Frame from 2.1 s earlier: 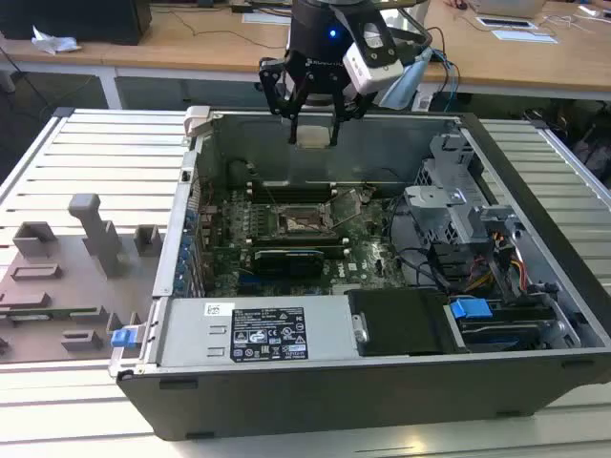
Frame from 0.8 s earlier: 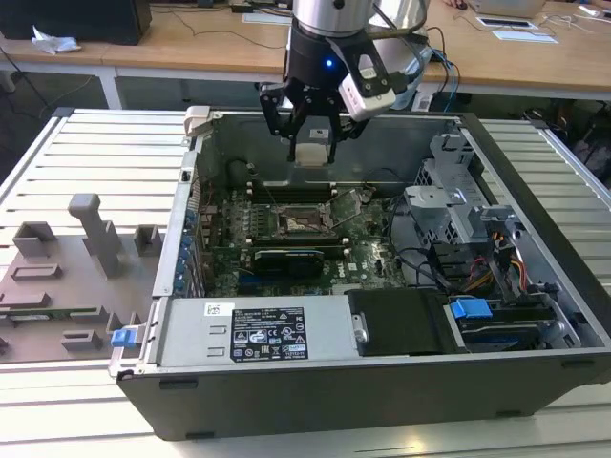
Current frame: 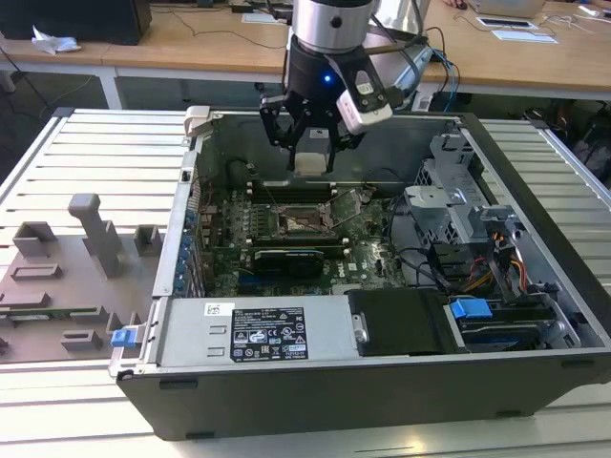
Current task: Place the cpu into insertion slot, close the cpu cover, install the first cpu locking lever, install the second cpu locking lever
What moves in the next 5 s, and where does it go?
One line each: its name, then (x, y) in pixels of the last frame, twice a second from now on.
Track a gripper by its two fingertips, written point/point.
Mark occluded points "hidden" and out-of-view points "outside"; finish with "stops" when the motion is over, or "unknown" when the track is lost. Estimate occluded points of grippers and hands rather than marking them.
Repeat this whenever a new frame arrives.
square silver CPU chip: (309, 163) (309, 171) (308, 179) (308, 184) (307, 190) (306, 195) (306, 198) stops
gripper: (326, 170)/(294, 169) (325, 177)/(294, 176) (324, 185)/(293, 184) (323, 191)/(293, 190) (322, 197)/(293, 196) (322, 202)/(292, 202) (321, 204)/(292, 204) (322, 205)/(292, 203) (323, 206)/(293, 203) stops

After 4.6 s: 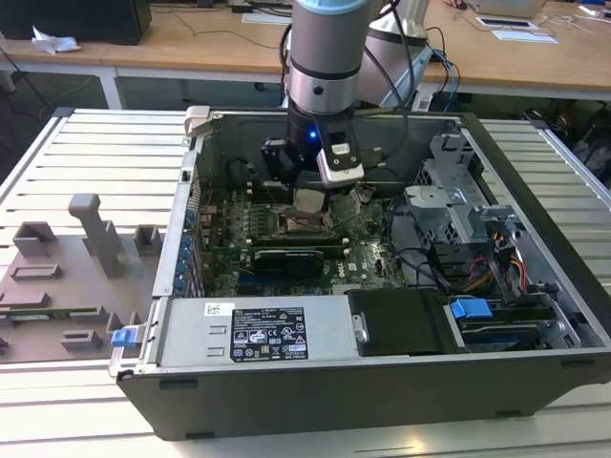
gripper: (324, 209)/(295, 203) (324, 210)/(296, 202) (325, 211)/(297, 202) (325, 212)/(299, 201) (325, 213)/(300, 201) (325, 214)/(301, 201) (325, 216)/(303, 201) (325, 217)/(304, 201) (322, 220)/(302, 203) stops

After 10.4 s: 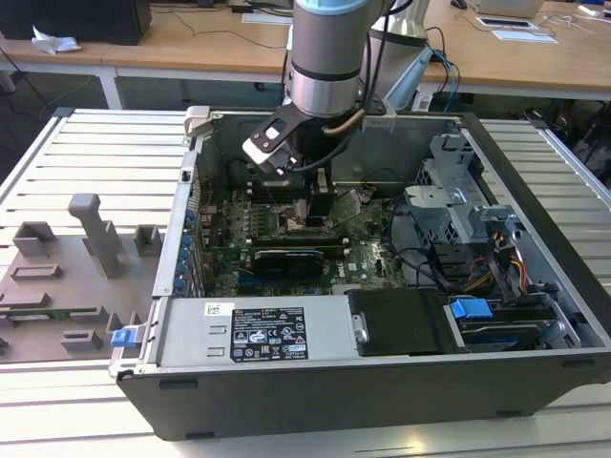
square silver CPU chip: (309, 209) (309, 208) (308, 203) (307, 196) (306, 194) (303, 204) (302, 212) (302, 215) stops
gripper: (313, 224)/(310, 203) (313, 223)/(310, 202) (313, 220)/(309, 199) (312, 212)/(308, 191) (310, 209)/(307, 189) (305, 216)/(302, 197) (304, 226)/(301, 206) (304, 229)/(301, 209) stops

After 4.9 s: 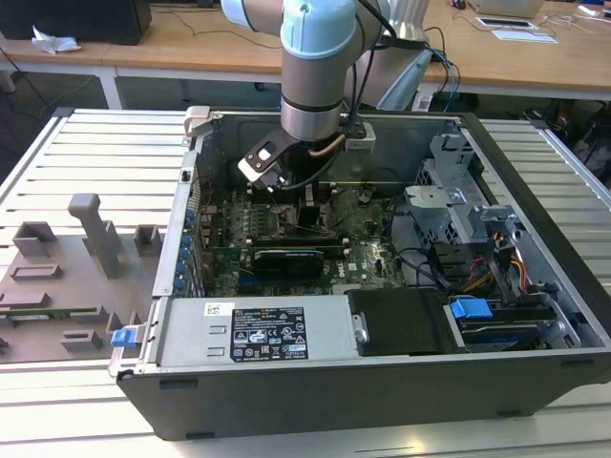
gripper: (304, 232)/(301, 212) (304, 233)/(301, 213) (304, 234)/(301, 211) (304, 230)/(301, 207) (305, 220)/(302, 198) (305, 205)/(303, 195) (305, 188)/(305, 188) (306, 180)/(306, 180) (306, 176)/(306, 176) (306, 172)/(306, 171) (307, 164)/(307, 164)

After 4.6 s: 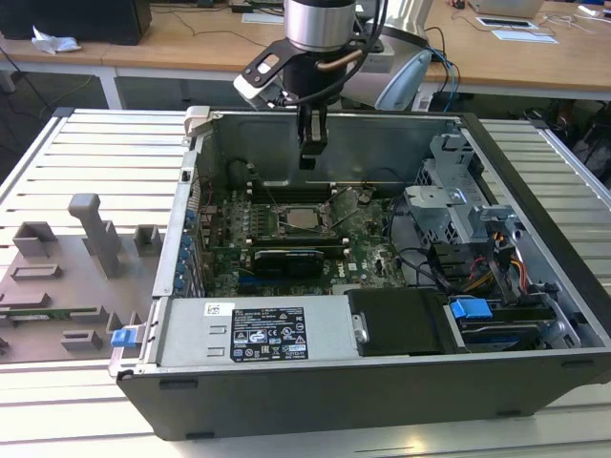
gripper: (307, 170)/(307, 169) (307, 164)/(307, 164) (307, 164)/(307, 164) (307, 164)/(307, 164) (309, 164)/(309, 164) (317, 164)/(317, 164) (322, 164)/(322, 164) (335, 164)/(335, 164) (344, 164)/(344, 164) (352, 164)/(352, 164) (360, 164)/(360, 164)

